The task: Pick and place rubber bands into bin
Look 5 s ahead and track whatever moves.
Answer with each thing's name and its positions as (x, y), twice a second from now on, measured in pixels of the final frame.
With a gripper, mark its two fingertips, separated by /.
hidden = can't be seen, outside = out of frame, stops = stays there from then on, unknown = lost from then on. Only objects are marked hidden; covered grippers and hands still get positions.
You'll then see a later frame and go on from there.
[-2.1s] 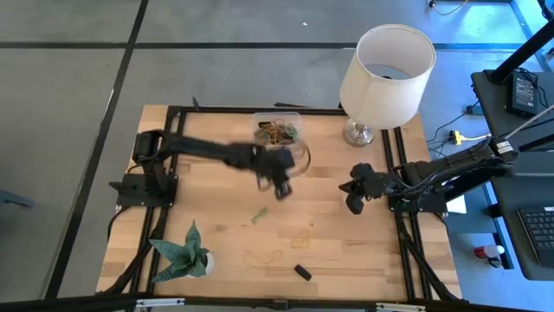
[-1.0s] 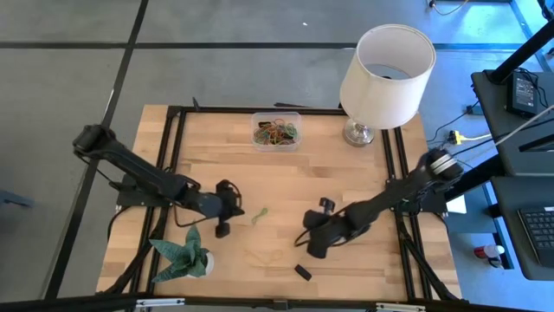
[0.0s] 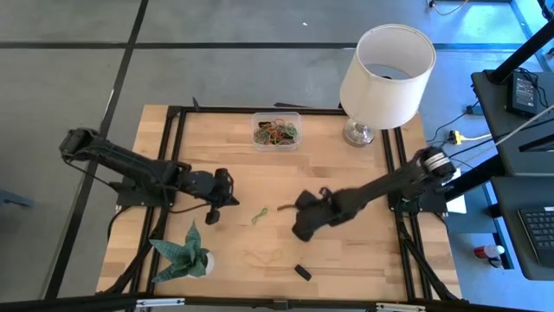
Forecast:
robot's left gripper: (239, 204)/(239, 204) (243, 184)/(243, 184) (242, 174)/(242, 174) (241, 175)/(241, 175) (239, 193)/(239, 193) (236, 207)/(236, 207) (250, 212)/(250, 212) (252, 215)/(252, 215) (247, 211)/(251, 215) (257, 214)/(261, 219) (261, 217)/(261, 217)
robot's right gripper: (304, 217)/(304, 217) (286, 152)/(286, 152) (286, 117)/(286, 117) (286, 126)/(289, 122) (286, 138)/(287, 138) (292, 195)/(292, 194) (326, 219)/(327, 218) (341, 224)/(341, 224) stops

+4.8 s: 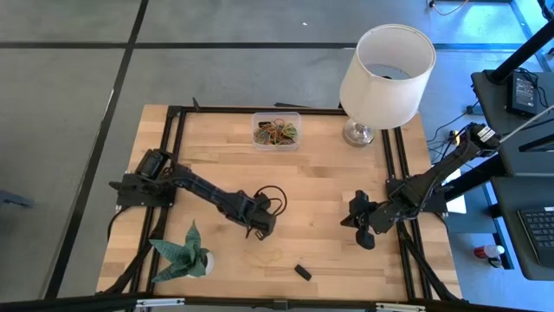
robot's left gripper: (258, 215)/(259, 217) (275, 200)/(275, 200) (282, 141)/(282, 142) (274, 132)/(275, 134) (275, 126)/(279, 131) (289, 171)/(290, 172) (278, 221)/(278, 221) (263, 230)/(263, 230) (247, 228)/(247, 228) (245, 232)/(245, 232) (248, 225)/(248, 225)
robot's right gripper: (341, 225)/(341, 225) (341, 225)/(341, 225) (337, 210)/(337, 209) (334, 200)/(334, 199) (333, 203)/(334, 203) (338, 220)/(338, 220) (339, 225)/(339, 225) (325, 236)/(325, 236) (306, 261)/(308, 258) (301, 276)/(306, 267) (304, 265)/(304, 264)

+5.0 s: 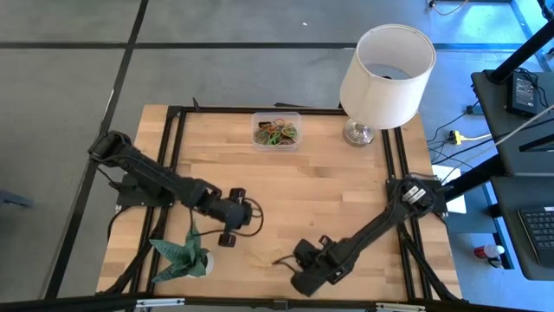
robot's left gripper: (248, 225)/(248, 225) (249, 206)/(249, 206) (241, 192)/(241, 192) (239, 191)/(239, 191) (237, 200)/(237, 200) (236, 214)/(236, 214) (244, 232)/(244, 232) (263, 246)/(262, 251) (262, 254)/(261, 261) (259, 256)/(259, 256) (280, 210)/(280, 210)
robot's right gripper: (304, 265)/(304, 264) (289, 212)/(289, 211) (273, 134)/(273, 134) (281, 122)/(286, 119) (278, 128)/(285, 123) (280, 183)/(280, 183) (301, 235)/(301, 235) (333, 258)/(333, 258) (343, 258)/(343, 258) (343, 258)/(343, 258) (341, 246)/(341, 245)

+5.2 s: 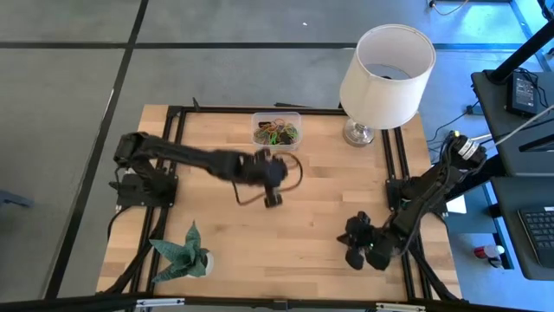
robot's left gripper: (284, 180)/(284, 180) (277, 121)/(277, 121) (276, 114)/(276, 114) (267, 123)/(269, 126) (262, 141)/(262, 143) (237, 170)/(237, 170) (226, 180)/(226, 180) (220, 175)/(220, 175) (220, 178)/(220, 179) stops
robot's right gripper: (338, 242)/(338, 242) (327, 220)/(328, 220) (323, 204)/(323, 204) (321, 197)/(322, 196) (321, 196)/(321, 195) (316, 185)/(316, 185) (316, 178)/(316, 178) (315, 180)/(315, 180) (315, 182)/(315, 182) (321, 185)/(321, 185) (337, 187)/(337, 187)

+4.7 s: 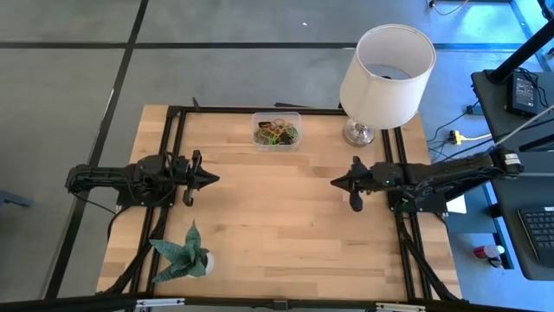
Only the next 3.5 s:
robot's right gripper: (329, 183)/(329, 183) (344, 193)/(344, 192) (351, 183)/(351, 182) stops

